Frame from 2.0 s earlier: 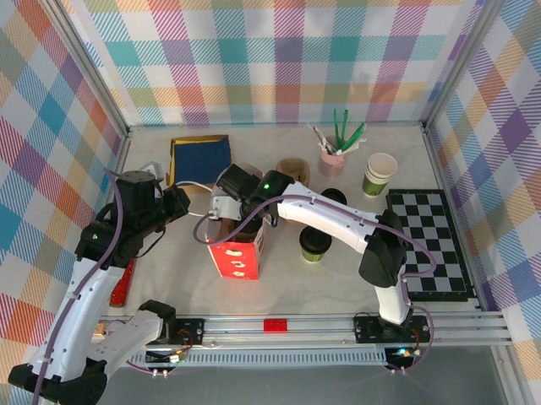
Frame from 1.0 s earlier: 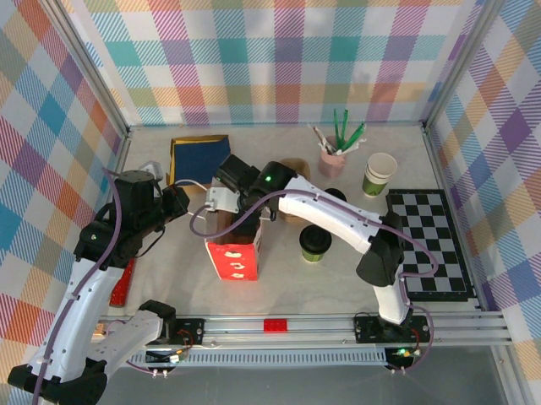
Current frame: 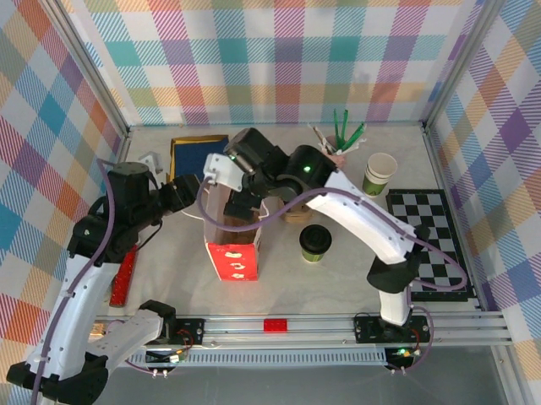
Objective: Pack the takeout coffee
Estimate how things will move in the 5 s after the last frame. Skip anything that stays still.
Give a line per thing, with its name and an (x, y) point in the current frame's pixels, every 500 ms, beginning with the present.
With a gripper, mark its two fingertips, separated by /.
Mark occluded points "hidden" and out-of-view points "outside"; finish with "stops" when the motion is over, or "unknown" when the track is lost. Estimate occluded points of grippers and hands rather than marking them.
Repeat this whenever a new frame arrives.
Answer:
red paper bag: (234, 224) (234, 224) (233, 224) (234, 222) (221, 225) (217, 224) (218, 222) (224, 216) (229, 214) (246, 206) (252, 216)
brown cardboard cup carrier: (239, 235) (239, 235) (239, 235) (241, 235) (230, 225) (229, 221) (228, 220) (215, 218) (215, 224) (244, 220) (256, 230)
black plastic lid: hidden (332, 202) (332, 202) (332, 202) hidden hidden (332, 202) hidden (345, 197) (345, 197) hidden
robot's left gripper: (174, 191)/(195, 182) (195, 198)/(220, 194) (206, 203)/(215, 202) (207, 201)/(209, 201) (191, 211)/(192, 211) (183, 217)/(184, 217) (197, 209)/(198, 208) (213, 185)/(214, 185) (214, 202)/(215, 201) (216, 187)/(217, 186) (222, 194)/(223, 193)
robot's right gripper: (231, 203)/(242, 165) (255, 166)/(278, 143) (256, 178)/(264, 168) (255, 176)/(255, 176) (250, 183)/(250, 183) (250, 187)/(250, 187) (246, 179)/(246, 178) (264, 171)/(264, 171) (270, 174)/(284, 157) (284, 187)/(300, 170) (278, 188)/(301, 166)

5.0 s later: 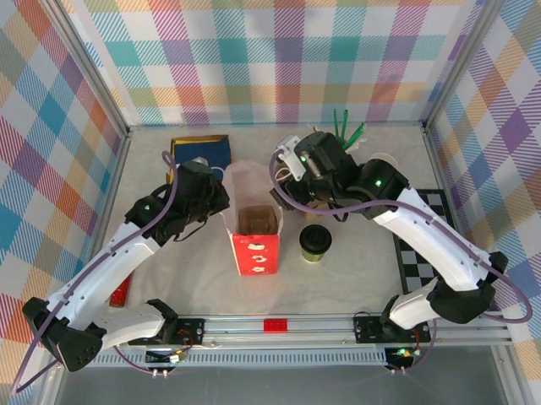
red paper bag: (253, 216) (248, 216) (248, 214) (252, 214) (255, 214) (256, 202) (256, 208) (253, 209) stops
brown cardboard cup carrier: (257, 230) (249, 229) (251, 226) (255, 227) (258, 229) (257, 215) (255, 223) stops
robot's left gripper: (222, 194)/(223, 194) (220, 195)/(221, 195) (220, 186)/(221, 185) (227, 204)/(227, 203) (226, 189)/(227, 189) (227, 178)/(228, 178) (230, 186)/(233, 184) (216, 190)/(241, 180) (191, 184)/(219, 174) (181, 185)/(209, 174) (165, 184)/(194, 174)
robot's right gripper: (278, 188)/(301, 167) (268, 202)/(291, 186) (266, 178)/(266, 178) (284, 203)/(285, 203) (284, 190)/(285, 190) (278, 179)/(279, 179) (272, 189)/(284, 179) (264, 195)/(292, 169) (256, 222)/(278, 193) (269, 208)/(295, 177) (329, 184)/(365, 170)

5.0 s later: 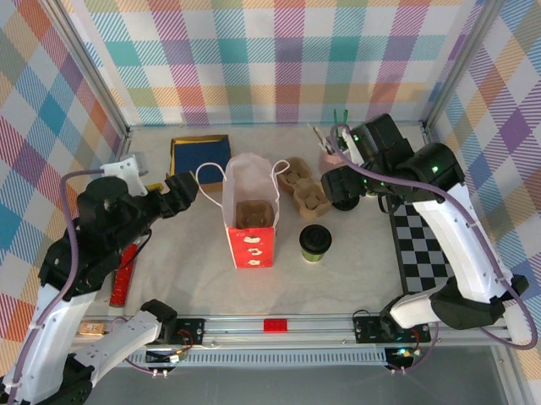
robot's left gripper: (164, 184)/(193, 175) (166, 197)/(197, 188) (166, 200)/(197, 190) (167, 201)/(198, 191) stops
robot's right gripper: (330, 184)/(366, 171) (315, 221)/(347, 212) (312, 221)/(345, 226) (304, 227)/(337, 237) (301, 227)/(332, 238) (303, 233)/(334, 243) (301, 232)/(332, 242) (299, 230)/(329, 241) (304, 232)/(335, 243) (301, 228)/(332, 239) (297, 229)/(328, 241)

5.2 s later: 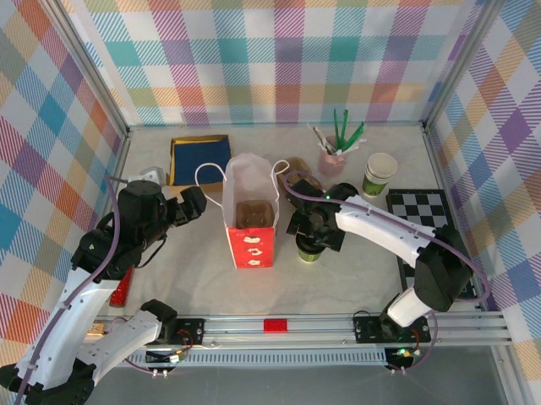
green coffee cup with black lid: (311, 243) (312, 244) (313, 244) (315, 245) (318, 230) (321, 206) (310, 187) (287, 184) (270, 192) (257, 200) (249, 211)
robot's left gripper: (167, 204)/(197, 193) (169, 205)/(199, 194) (169, 205)/(198, 194) (169, 205)/(198, 195) (173, 197)/(204, 188) (189, 165)/(223, 161) (207, 157)/(235, 155) (212, 168)/(235, 167) (218, 170)/(225, 169) (218, 177)/(223, 177) (219, 181)/(222, 180)
robot's right gripper: (298, 232)/(328, 243) (297, 237)/(327, 247) (300, 242)/(326, 251) (301, 242)/(326, 251) (303, 232)/(330, 237) (304, 203)/(334, 204) (305, 187)/(337, 185) (274, 181)/(305, 176) (247, 194)/(276, 187) (239, 202)/(268, 192) (236, 212)/(265, 199)

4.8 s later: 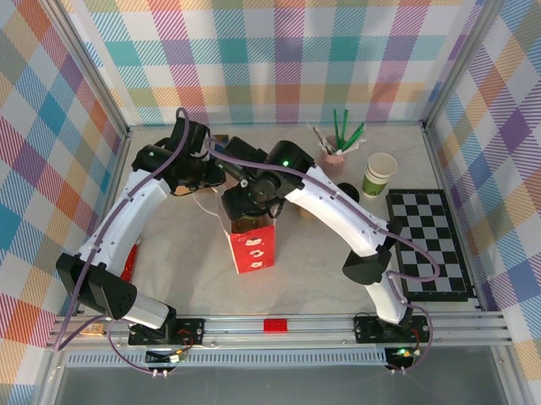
red paper bag: (247, 215) (248, 218) (249, 221) (254, 223) (254, 227) (252, 230) stops
brown cardboard cup carrier: (251, 228) (251, 229) (253, 232) (258, 234) (258, 239) hidden hidden hidden hidden hidden hidden
robot's left gripper: (218, 178)/(221, 177) (219, 182)/(222, 181) (217, 186)/(219, 186) (219, 193)/(221, 193) (217, 194)/(226, 192) (212, 192)/(226, 188) (208, 192)/(221, 189) (210, 191)/(219, 189) (208, 192)/(217, 190) stops
robot's right gripper: (236, 209)/(265, 197) (237, 214)/(264, 201) (240, 219)/(267, 207) (249, 229)/(276, 217) (246, 232)/(273, 220) (243, 232)/(270, 221) (243, 234)/(270, 223) (245, 236)/(271, 225) (244, 237)/(271, 225) stops

